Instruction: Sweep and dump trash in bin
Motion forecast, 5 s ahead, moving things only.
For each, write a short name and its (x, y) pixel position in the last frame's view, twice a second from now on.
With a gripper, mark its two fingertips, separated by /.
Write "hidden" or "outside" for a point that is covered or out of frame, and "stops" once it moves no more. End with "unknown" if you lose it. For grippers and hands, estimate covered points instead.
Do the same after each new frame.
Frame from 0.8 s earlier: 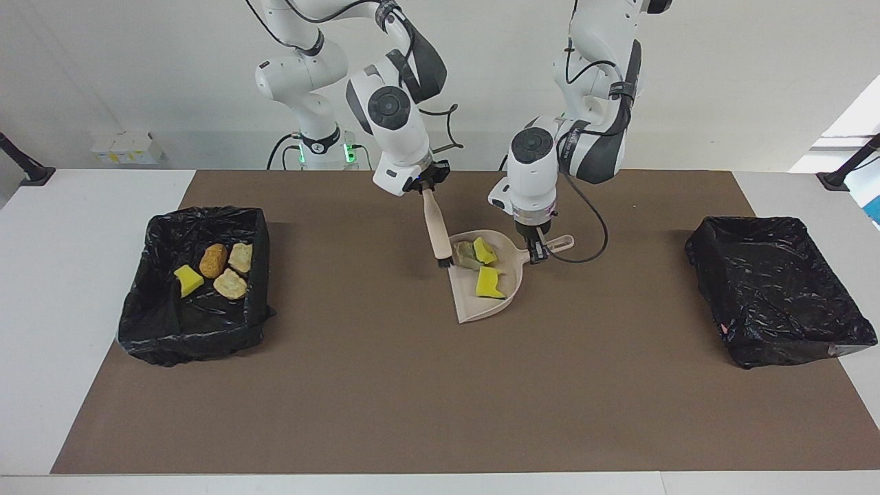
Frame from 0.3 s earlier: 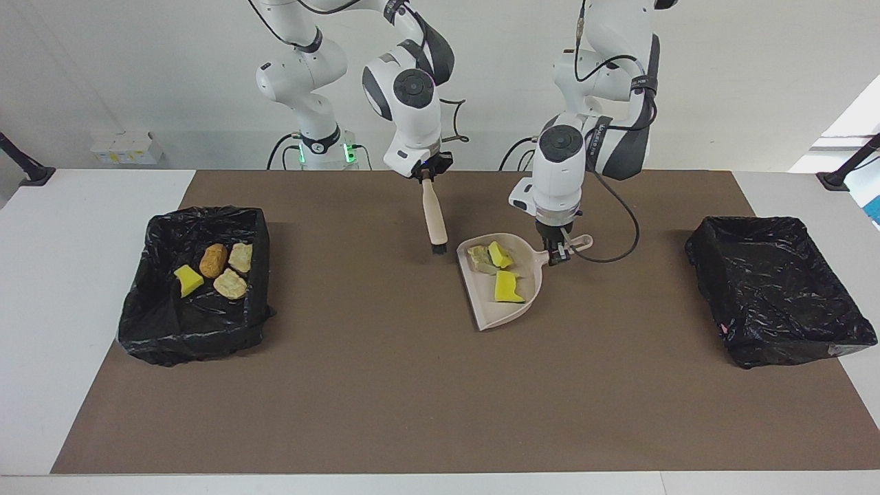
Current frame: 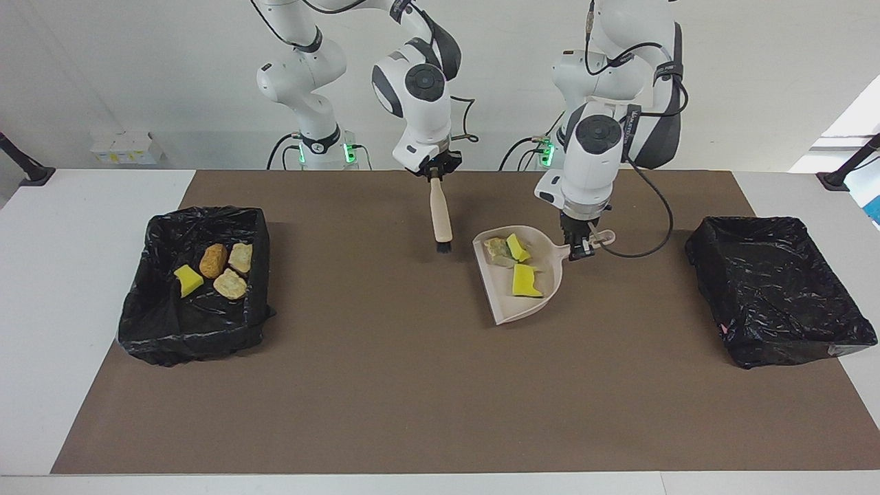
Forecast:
beige hand brush: (440, 210) (469, 205) stops
beige dustpan: (524, 269) (617, 246) (756, 230) (820, 249) (831, 244) (849, 237) (858, 229) (819, 242) (735, 276) (647, 303) (567, 318)
large yellow sponge piece: (527, 282) (622, 260) (766, 239) (826, 260) (822, 264) (838, 262) (842, 278) (831, 305) stops
small yellow-green sponge piece: (517, 247) (610, 223) (752, 205) (802, 228) (788, 241) (792, 256) (801, 267) (803, 265) hidden (803, 265) (803, 265)
tan food scrap: (499, 252) (588, 227) (723, 214) (777, 235) (764, 245) (768, 251) (770, 250) (770, 250) hidden (770, 250) (770, 250)
robot's left gripper: (569, 249)/(573, 259) (669, 226)/(675, 237) (799, 198)/(811, 207) outside outside outside outside outside (765, 227)/(781, 235) (647, 250)/(662, 253) (553, 269)/(567, 270)
robot's right gripper: (431, 180)/(440, 179) (459, 181)/(468, 180) (453, 178)/(480, 177) (420, 175)/(457, 173) (354, 193)/(396, 185) (259, 210)/(305, 197) (203, 208)/(251, 200) stops

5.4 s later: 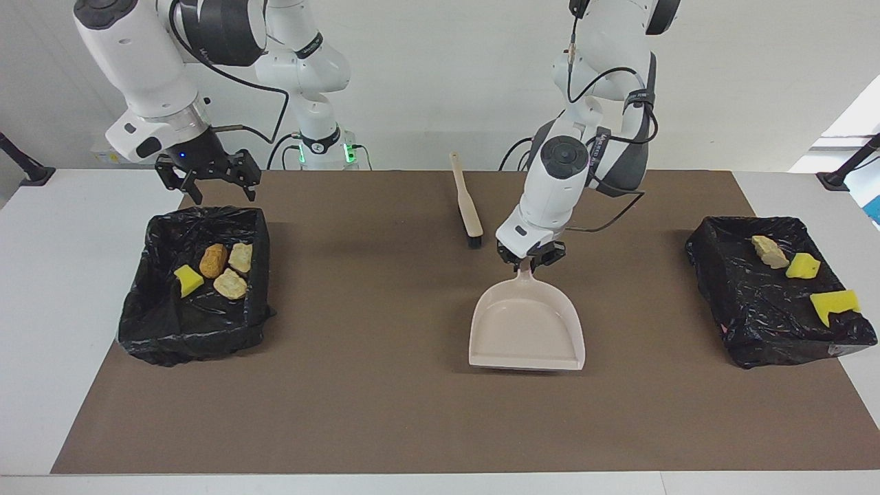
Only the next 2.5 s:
beige dustpan: (527, 318) (499, 320) (476, 322) stops
robot's left gripper: (509, 268)/(522, 269) (468, 275)/(480, 275) (459, 277)/(487, 277) (512, 256)/(552, 252) (595, 218)/(638, 218) (651, 171)/(701, 173)

